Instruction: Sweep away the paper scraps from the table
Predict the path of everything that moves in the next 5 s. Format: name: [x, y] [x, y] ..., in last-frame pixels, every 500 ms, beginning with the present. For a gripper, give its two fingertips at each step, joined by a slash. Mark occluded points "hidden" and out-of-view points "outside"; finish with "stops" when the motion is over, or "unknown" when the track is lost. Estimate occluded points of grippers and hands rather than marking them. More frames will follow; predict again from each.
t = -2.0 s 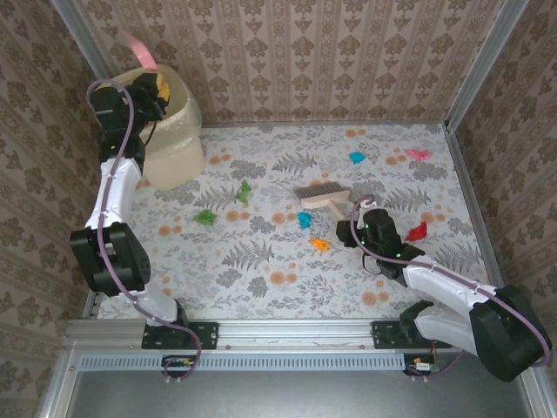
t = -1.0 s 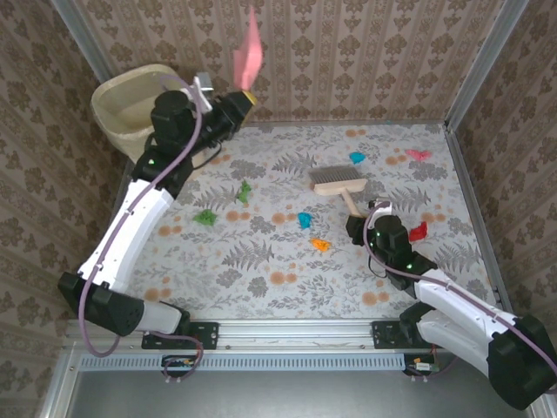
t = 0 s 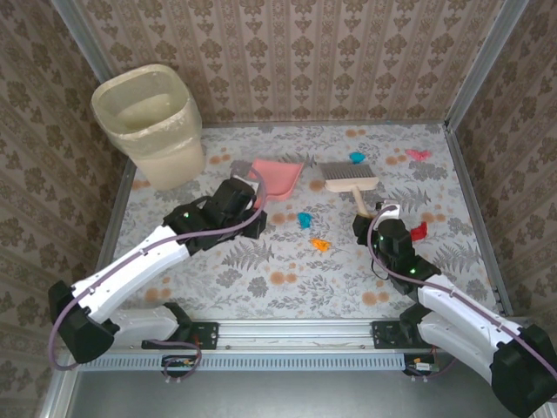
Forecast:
pink dustpan: [274, 181] [249, 225] [242, 231] [238, 232] [237, 231] [236, 231] [238, 232] [245, 231] [253, 210] [232, 163] [185, 110]
beige hand brush: [352, 182] [354, 184] [314, 174] [277, 172] [266, 184] [270, 203] [283, 209] [323, 189] [337, 186] [334, 191] [324, 194]
narrow green paper scrap: hidden [244, 192] [244, 192] [244, 192] [244, 204] [245, 223] [246, 234] [251, 228] [258, 207] [235, 162] [177, 116]
robot's left gripper: [255, 217]/[261, 218] [230, 255]/[237, 256] [225, 267]/[232, 268] [227, 264]/[233, 264] [227, 262]/[233, 263] [227, 262]/[233, 263] [229, 263]/[236, 263] [233, 263]/[239, 264] [241, 248]/[247, 249] [227, 204]/[235, 205] [180, 140]/[187, 137]
robot's right gripper: [359, 215]/[365, 215] [359, 214]/[366, 215] [333, 187]/[340, 187] [283, 180]/[289, 179] [276, 195]/[282, 193] [285, 222]/[291, 219] [294, 226]/[300, 222] [342, 218]/[349, 217] [351, 219]/[358, 218] [343, 220]/[350, 219] [336, 224]/[343, 223]

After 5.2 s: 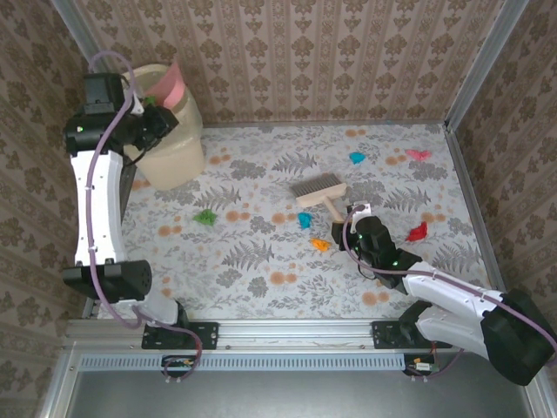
pink dustpan: [165, 91] [147, 81] [148, 70] [153, 59] [168, 64] [218, 134] [253, 200] [231, 241] [220, 248] [216, 246] [215, 246]
beige hand brush: [322, 194] [321, 194] [321, 194] [320, 195] [320, 195] [322, 192] [324, 190] [319, 189] [282, 188] [245, 193] [225, 206]
robot's left gripper: [170, 128]/[175, 123] [151, 107]/[151, 100] [149, 98]/[147, 91] [151, 96]/[148, 89] [176, 92]/[175, 85] [234, 154]/[238, 151] [241, 235]/[248, 236] [217, 274]/[224, 274] [216, 283]/[223, 282] stops
robot's right gripper: [335, 223]/[342, 222] [334, 223]/[341, 222] [334, 224]/[340, 222] [333, 224]/[340, 223] [333, 224]/[340, 223] [333, 224]/[340, 223] [338, 219]/[345, 218] [336, 220]/[343, 219] [299, 212]/[306, 210] [256, 206]/[262, 204] [237, 215]/[243, 212]

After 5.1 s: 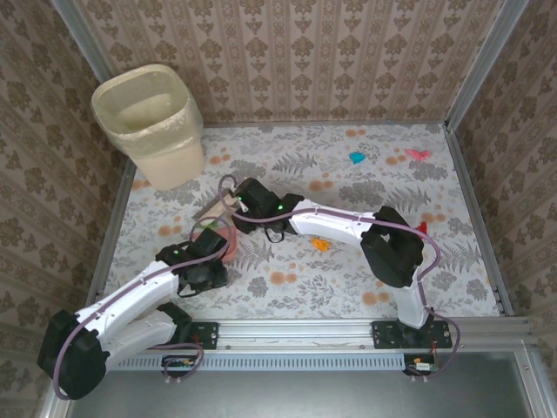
pink dustpan: [215, 246] [233, 247] [252, 248] [270, 249] [274, 247] [277, 248] [278, 252] [279, 256] [277, 257] [274, 254] [269, 249]
beige hand brush: [221, 209] [251, 210] [281, 211] [312, 212] [295, 218] [308, 214] [346, 220] [342, 245] [319, 240] [312, 227] [299, 215]
wide green paper scrap: [207, 226] [231, 235] [255, 244] [278, 253] [281, 256] [282, 257] [281, 261] [281, 265] [280, 267] [278, 263] [274, 257]
blue paper scrap: hidden hidden hidden [304, 219] [289, 231] [280, 239] [281, 244] [281, 249] [280, 253] [276, 250] [272, 246]
orange paper scrap: [320, 244] [320, 244] [320, 244] [320, 244] [320, 244] [320, 244] [320, 244] [311, 243] [289, 240] [274, 239] [269, 234]
robot's left gripper: [215, 282]/[221, 280] [221, 284]/[227, 283] [232, 282]/[238, 282] [249, 286]/[256, 289] [254, 286]/[260, 288] [256, 286]/[262, 288] [255, 290]/[261, 293] [254, 293]/[259, 296] [252, 295]/[258, 298] [248, 291]/[254, 294] [247, 287]/[253, 289]
robot's right gripper: [238, 219]/[244, 216] [270, 241]/[276, 236] [309, 212]/[316, 210] [325, 222]/[332, 223] [303, 235]/[309, 237] [316, 221]/[321, 225] [363, 235]/[371, 236] [364, 257]/[372, 255] [338, 247]/[346, 245] [334, 236]/[341, 234] [313, 223]/[320, 222]

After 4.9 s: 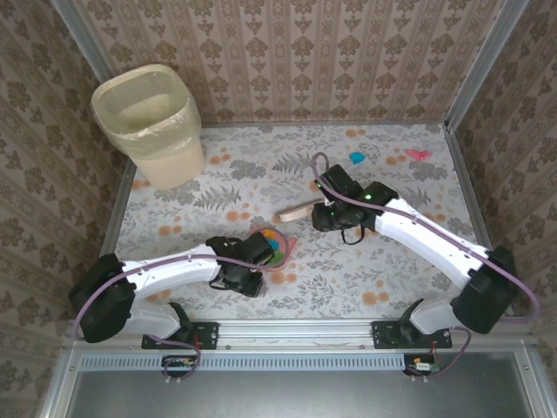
pink dustpan: [270, 250] [266, 246] [262, 243] [253, 231] [237, 205] [221, 162] [201, 108] [176, 75] [158, 63] [151, 72] [146, 67]
beige hand brush: [302, 212] [286, 230] [296, 227] [323, 190] [327, 191] [308, 204] [299, 203] [298, 205] stops
wide green paper scrap: [274, 258] [272, 255] [269, 252] [262, 238] [247, 213] [230, 168] [206, 111] [176, 78] [153, 69] [146, 77] hidden
blue paper scrap: [272, 246] hidden hidden hidden hidden [218, 177] [196, 126] [176, 95] hidden hidden hidden
orange paper scrap: [269, 234] hidden hidden [239, 227] hidden hidden hidden hidden hidden hidden hidden
robot's left gripper: [247, 287]/[254, 290] [246, 286]/[252, 288] [243, 282]/[250, 284] [239, 272]/[245, 273] [229, 252]/[236, 253] [219, 217]/[226, 216] [207, 158]/[213, 155] [194, 119]/[198, 113] [184, 99]/[184, 91] [179, 93]/[177, 87] [176, 87]/[172, 81]
robot's right gripper: [318, 221]/[325, 220] [304, 238]/[311, 236] [314, 236]/[321, 234] [335, 213]/[343, 212] [342, 224]/[349, 224] [322, 230]/[328, 228] [318, 226]/[323, 225] stops

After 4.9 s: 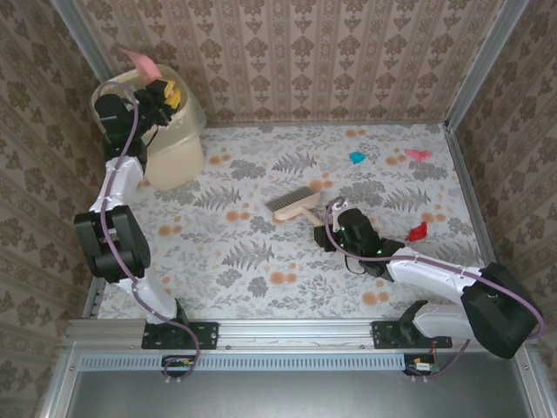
pink dustpan: [146, 69] [152, 58] [199, 48] [292, 83] [316, 122] [317, 157] [321, 176] [323, 184] [327, 183] stops
beige hand brush: [297, 207] [299, 205] [315, 191] [356, 180] [399, 185] [410, 170] [389, 158] [376, 156] [362, 164] [362, 171] [366, 177]
blue paper scrap: [357, 158] [357, 158] [357, 158] [357, 158] [357, 158] [357, 158] [357, 158] [355, 159] [344, 169] [338, 175] [333, 181]
robot's left gripper: [177, 89]/[173, 83] [180, 82]/[177, 75] [223, 83]/[223, 77] [303, 130]/[308, 127] [309, 163]/[315, 162] [292, 189]/[297, 192] [290, 197]/[295, 200] [293, 203]/[297, 207] stops
robot's right gripper: [316, 229]/[322, 227] [317, 228]/[323, 227] [326, 219]/[332, 218] [362, 212]/[368, 214] [392, 218]/[398, 221] [402, 190]/[409, 195] [386, 167]/[392, 171] [375, 164]/[381, 168] [364, 173]/[370, 176] [353, 193]/[359, 196] [355, 201]/[362, 203]

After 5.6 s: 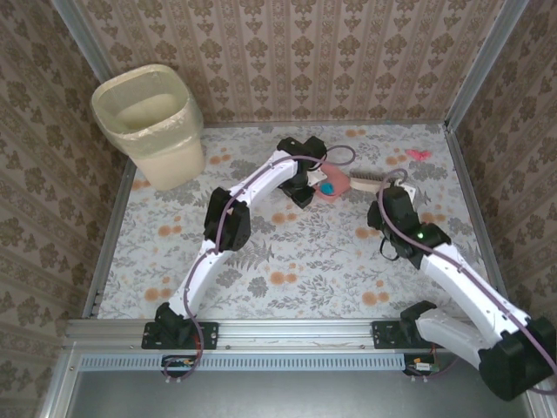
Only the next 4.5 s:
pink dustpan: [327, 181] [325, 170] [307, 153] [264, 126] [196, 89] [161, 67] [146, 60] [143, 58] stops
beige hand brush: [372, 185] [380, 186] [378, 185] [362, 189] [339, 196] [328, 197] stops
blue paper scrap: [326, 188] [324, 176] [303, 160] [264, 133] [199, 97] [163, 89] hidden hidden hidden hidden
robot's left gripper: [297, 202]/[301, 206] [296, 194]/[301, 198] [279, 186]/[284, 189] [241, 163]/[248, 165] [196, 137]/[203, 135] [181, 111]/[186, 106] [172, 88]/[172, 82] [175, 84]/[172, 78] [170, 79]/[166, 73] [167, 75]/[163, 69]
robot's right gripper: [376, 208]/[383, 210] [379, 220]/[386, 222] [379, 217]/[385, 220] [367, 221]/[373, 223] [347, 221]/[353, 222] [339, 223]/[345, 222] stops

